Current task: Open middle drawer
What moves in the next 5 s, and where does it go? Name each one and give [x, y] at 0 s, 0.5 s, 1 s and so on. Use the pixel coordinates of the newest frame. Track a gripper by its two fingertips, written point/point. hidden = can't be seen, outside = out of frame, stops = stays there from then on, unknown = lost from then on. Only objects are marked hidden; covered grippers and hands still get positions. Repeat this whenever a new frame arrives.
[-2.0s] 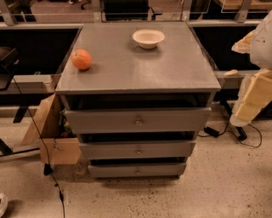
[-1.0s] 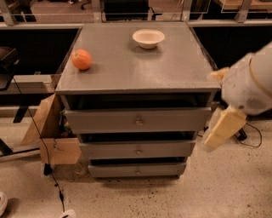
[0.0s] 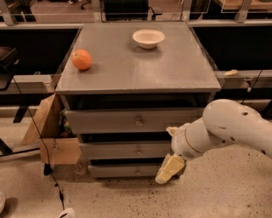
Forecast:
robot gripper: [167, 129]/[159, 181] [166, 132]/[158, 184] [167, 139]/[159, 185] [168, 143]/[159, 184] [167, 141]/[157, 177] [165, 135]/[155, 169] [163, 132]/[152, 164] [161, 136]/[151, 157] [159, 141]/[154, 152] stops

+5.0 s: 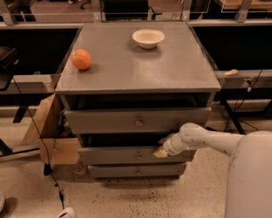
gray drawer with round knob: [138, 149] [138, 151] [138, 152] [138, 152] [138, 153] [138, 154] stops
robot gripper: [159, 142]/[154, 154] [160, 143]/[155, 159] [162, 141]/[153, 170] [162, 144]/[155, 167] [162, 147]/[157, 164] [162, 150]/[158, 163] [161, 153]/[158, 165] [161, 153]/[158, 165] [161, 154]/[157, 169] [161, 155]/[156, 174] [162, 153]/[156, 179]

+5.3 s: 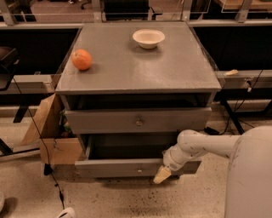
gray drawer with round knob: [138, 156] [138, 159] [138, 160] [138, 161] [138, 161] [138, 161] [139, 163] [139, 164] stops
robot gripper: [163, 152]/[156, 182] [161, 162]/[159, 178] [161, 166]/[159, 177] [162, 165]/[160, 182] [166, 161]/[161, 194] [166, 162]/[162, 195] [165, 167]/[162, 190] [166, 170]/[163, 189] [166, 172]/[164, 188] [166, 172]/[165, 188] [167, 172]/[166, 194]

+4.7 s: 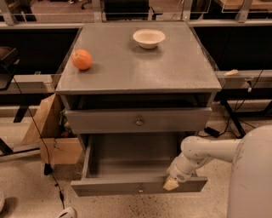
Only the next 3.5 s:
robot gripper: [167, 172]/[165, 188] [168, 171]/[167, 196] [171, 169]/[170, 207] [171, 173]/[169, 201] [170, 178]/[168, 195] stops

